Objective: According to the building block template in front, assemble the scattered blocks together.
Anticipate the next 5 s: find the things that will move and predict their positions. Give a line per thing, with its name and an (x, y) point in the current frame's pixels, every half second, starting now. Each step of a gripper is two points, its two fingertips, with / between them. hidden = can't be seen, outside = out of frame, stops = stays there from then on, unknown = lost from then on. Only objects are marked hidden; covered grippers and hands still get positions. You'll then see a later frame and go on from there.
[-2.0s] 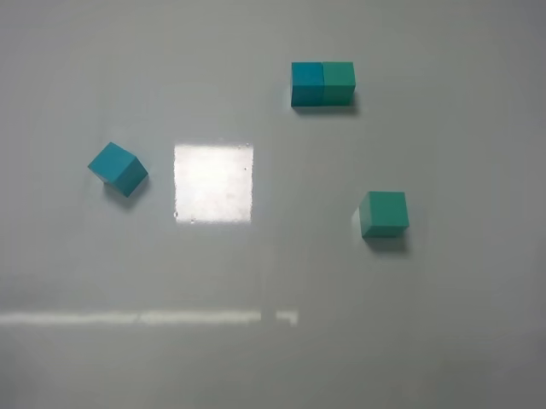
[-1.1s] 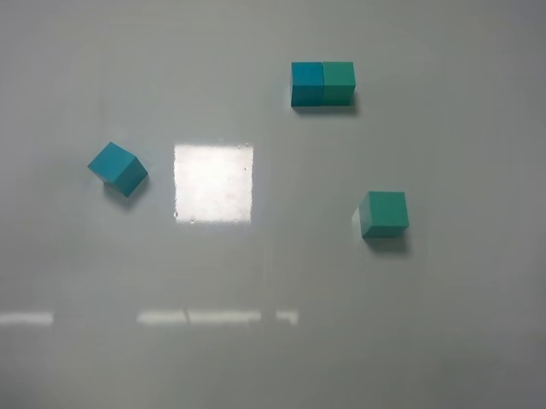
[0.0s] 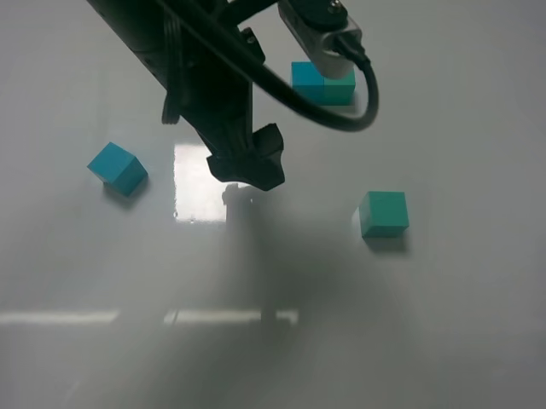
green cube: (384, 214) (384, 214) (384, 214) (384, 214) (389, 207) (356, 174) (292, 126) (213, 72) (155, 79) (156, 114) (150, 129)
black robot gripper: (270, 185)/(235, 147) (345, 237)/(323, 193) (374, 253)/(357, 203) (378, 248)/(366, 192) (385, 233)/(373, 190) (361, 193)/(344, 158) (301, 140)/(280, 110) (223, 82)/(200, 56) (164, 90)/(140, 65) (167, 123)/(141, 101) (161, 139)/(135, 116)

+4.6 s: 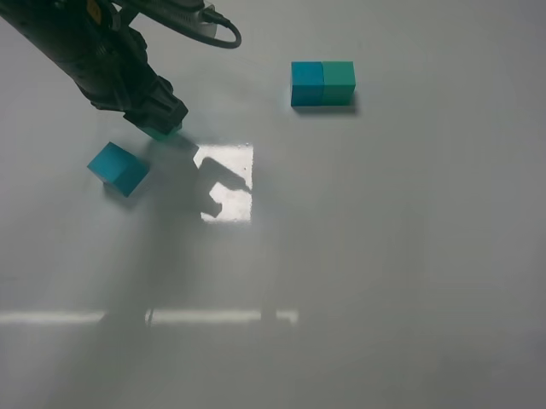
green cube: (156, 118) (149, 131) (141, 143) (137, 153) (136, 155) (136, 155) (136, 155) (148, 155) (177, 151) (244, 161) (299, 181)
blue cube: (118, 170) (118, 170) (118, 170) (115, 175) (114, 176) (114, 176) (114, 176) (124, 175) (147, 172) (211, 177) (265, 191)
black robot gripper: (167, 127)/(142, 105) (160, 141)/(134, 118) (152, 155)/(126, 131) (149, 168)/(120, 140) (150, 176)/(112, 140) (150, 181)/(107, 142) (149, 185)/(108, 147) (152, 180)/(123, 150) (175, 180)/(148, 145) (235, 192)/(216, 151) (290, 213)/(277, 167)

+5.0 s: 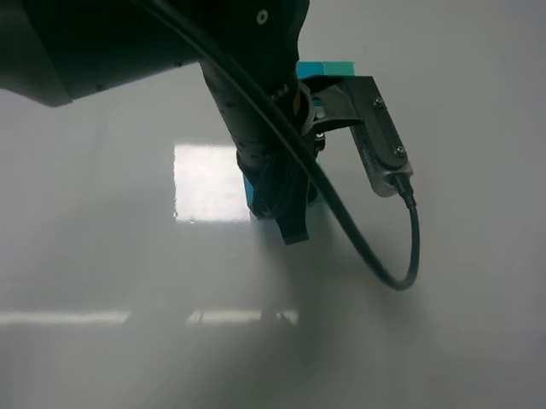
green cube: (299, 181) (311, 195) (317, 201) (319, 202) (319, 202) (320, 206) (325, 208) (330, 209) stops
blue cube: (265, 191) (275, 204) (281, 209) (284, 210) (284, 210) (285, 212) (290, 213) stops
black robot gripper: (290, 213)/(277, 167) (299, 224)/(288, 179) (303, 229)/(294, 185) (306, 230)/(296, 186) (306, 231)/(296, 187) (304, 235)/(298, 189) (310, 238)/(303, 190) (320, 249)/(308, 182) (328, 253)/(315, 181) (240, 130)/(203, 84) outside

